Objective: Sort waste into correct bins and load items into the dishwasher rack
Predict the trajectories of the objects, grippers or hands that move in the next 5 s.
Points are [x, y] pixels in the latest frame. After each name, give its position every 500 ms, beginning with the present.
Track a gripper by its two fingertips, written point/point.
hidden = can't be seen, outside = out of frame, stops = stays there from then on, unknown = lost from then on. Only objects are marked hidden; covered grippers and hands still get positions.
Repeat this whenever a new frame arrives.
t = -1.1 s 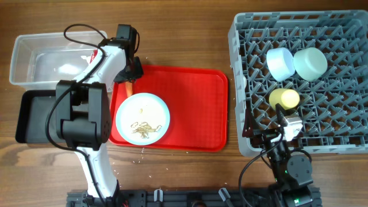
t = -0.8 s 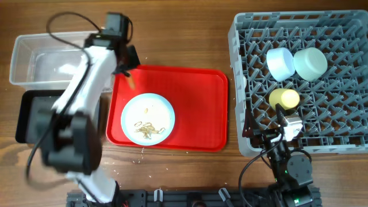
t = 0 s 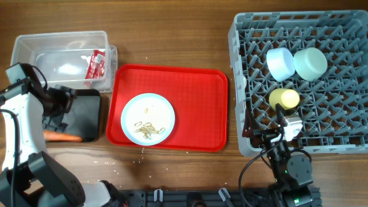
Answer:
light blue plate: [148, 119] [148, 119] [148, 119] [145, 119] [138, 108] [119, 107] [99, 107] [73, 108] [62, 97] [109, 75] [236, 40]
rice and food scraps: [148, 129] [148, 129] [148, 129] hidden [137, 117] [118, 118] [97, 120] [75, 124] [71, 123] [71, 121] [70, 120]
robot's left gripper: [64, 123]/[74, 99] [140, 103]/[163, 98] [168, 117]/[181, 119] [171, 122]/[171, 122] [167, 113]/[167, 113] [134, 103]/[135, 103] [109, 92]/[109, 92] [76, 87]/[76, 87] [48, 92]/[48, 92] [102, 64]/[102, 64] [249, 34]/[249, 34]

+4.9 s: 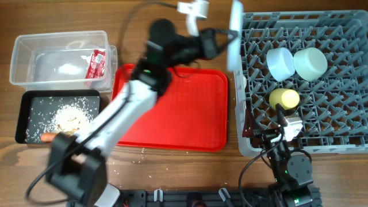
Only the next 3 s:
light blue plate: [235, 36] [244, 67] [258, 70] stops
robot's left gripper: [239, 30]/[239, 30] [241, 49]/[251, 41] [144, 66]/[172, 61] [83, 86]/[123, 87] [95, 107]/[126, 109] [99, 109]/[129, 110] [99, 109]/[129, 110]

